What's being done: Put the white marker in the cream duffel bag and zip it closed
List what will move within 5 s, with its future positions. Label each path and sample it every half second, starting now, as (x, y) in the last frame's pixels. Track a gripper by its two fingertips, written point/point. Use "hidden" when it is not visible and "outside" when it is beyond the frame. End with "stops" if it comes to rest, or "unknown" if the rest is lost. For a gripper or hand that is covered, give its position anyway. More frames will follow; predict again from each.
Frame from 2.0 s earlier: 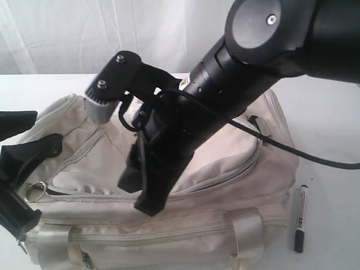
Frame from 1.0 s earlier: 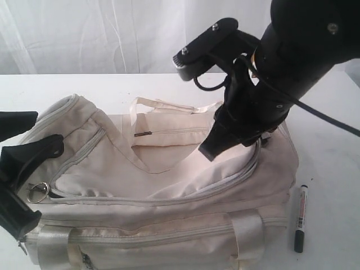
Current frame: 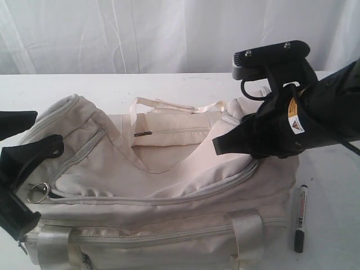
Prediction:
cream duffel bag: (159, 187) (159, 187) (159, 187) (158, 187) (158, 187) (160, 184) (162, 180) stops
robot's left gripper: outside outside outside outside outside outside/(29, 117) (40, 127)/(67, 152) (32, 123)/(60, 148) (20, 118)/(50, 142) (19, 119)/(46, 140) (17, 118)/(45, 139)
robot's right gripper: (239, 141)/(262, 135) (230, 136)/(252, 131) (231, 150)/(254, 146) (223, 150)/(237, 149) (216, 133)/(221, 132) (202, 85)/(207, 85) (196, 56)/(201, 56) stops

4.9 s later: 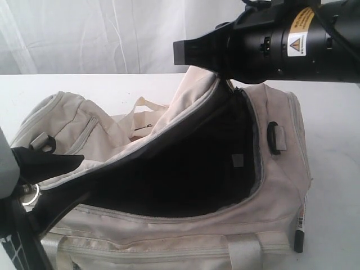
cream duffel bag: (163, 179) (163, 179) (163, 179) (163, 179) (164, 179) (166, 179) (165, 179) (164, 179) (163, 180) (161, 184) (159, 186)
robot's left gripper: (18, 119)/(46, 140) (16, 118)/(44, 139) (16, 118)/(44, 138) (19, 123)/(29, 129) (29, 126)/(41, 135) (46, 128)/(75, 158) (71, 99)/(98, 128) (66, 54)/(96, 87) (51, 103)/(79, 127) (51, 94)/(55, 98) (52, 95)/(55, 98)
robot's right gripper: (198, 55)/(203, 55) (196, 51)/(202, 51) (196, 51)/(201, 50) (196, 51)/(201, 50) (184, 51)/(190, 50) (178, 37)/(183, 36) (178, 37)/(183, 36) (178, 37)/(183, 36) (176, 34)/(182, 34) (163, 125)/(193, 101) (161, 169)/(184, 131)

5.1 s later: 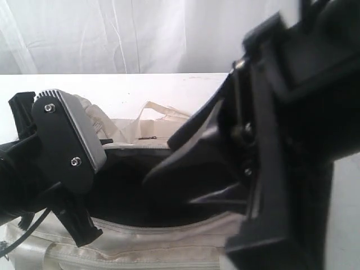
cream duffel bag: (159, 186) (159, 186) (158, 183) (158, 182) (158, 184) (158, 186) (157, 187) (157, 187) (157, 186) (155, 173) (152, 163)
robot's left gripper: (52, 94)/(55, 98) (40, 89)/(44, 92) (38, 89)/(42, 91) (28, 92)/(33, 94) (17, 90)/(22, 92) (18, 83)/(23, 85) (16, 74)/(21, 76) (16, 75)/(21, 77) (14, 74)/(19, 76) outside outside
robot's right gripper: (151, 197)/(172, 156) outside/(120, 229) (109, 267)/(120, 228) (106, 254)/(116, 221) (145, 256)/(152, 224) (138, 247)/(143, 231) (128, 249)/(141, 210) (129, 240)/(140, 201) (127, 244)/(133, 227) (117, 267)/(119, 260) outside

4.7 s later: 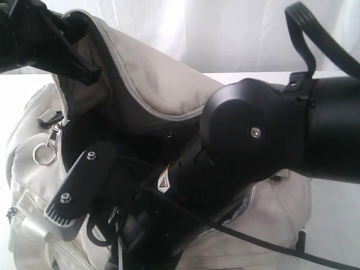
cream duffel bag: (154, 164) (151, 163) (148, 161) (146, 162) (146, 163) stops
robot's left gripper: outside outside outside outside outside outside outside outside (53, 0)/(56, 1) (59, 2)/(62, 3) (60, 2)/(63, 3)
robot's right gripper: outside outside outside outside outside (119, 186)/(143, 152) (276, 127)/(312, 118) (316, 218)/(352, 223) (307, 206)/(337, 216) (305, 201)/(332, 211) (289, 206)/(313, 211)

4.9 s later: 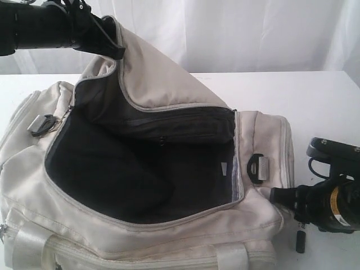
white marker: (303, 219) (303, 216) (304, 212) (304, 168) (267, 123) (210, 116) (173, 137) (157, 146) (141, 128) (127, 79) (122, 32)
robot's left gripper: (60, 2)/(63, 3) (59, 2)/(62, 3) (59, 2)/(62, 3) (58, 1)/(61, 2) (58, 1)/(61, 2) (59, 2)/(62, 3) (59, 2)/(62, 3) (59, 2)/(62, 3) (60, 2)/(63, 3) (66, 3)/(69, 4) (69, 3)/(71, 4)
robot's right gripper: (291, 208)/(316, 214) (287, 216)/(312, 221) (293, 215)/(303, 218) (319, 172)/(329, 175) (258, 115)/(266, 116) (201, 124)/(208, 120) (169, 148)/(175, 143) (151, 156)/(156, 151) (134, 123)/(142, 124) (118, 115)/(126, 115) outside

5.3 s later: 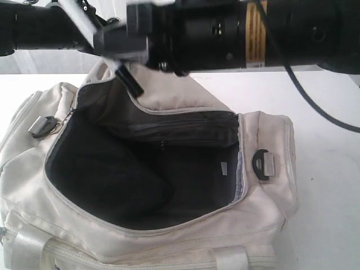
white marker: (101, 44) (137, 115) (159, 1) (252, 69) (222, 108) (193, 147) (163, 186) (172, 201) (174, 205) stops
cream duffel bag: (146, 166) (146, 166) (146, 166) (146, 166) (146, 168) (146, 170) (146, 172) stops
robot's left gripper: (69, 3)/(71, 4) (71, 4)/(74, 5) (72, 4)/(75, 5) (74, 5)/(76, 6) (80, 7)/(83, 7) (88, 14)/(90, 15) (90, 17)/(92, 18) (91, 29)/(93, 30) (79, 14)/(81, 16) (78, 15)/(81, 17) (79, 17)/(82, 18)
robot's right gripper: (95, 44)/(104, 47) (129, 115)/(137, 115) outside (244, 70)/(255, 69) (190, 136)/(197, 131) (169, 178)/(175, 172) (167, 192)/(172, 185) (154, 145)/(171, 127) (154, 147)/(169, 133) (157, 159)/(157, 159) (163, 168)/(163, 168)

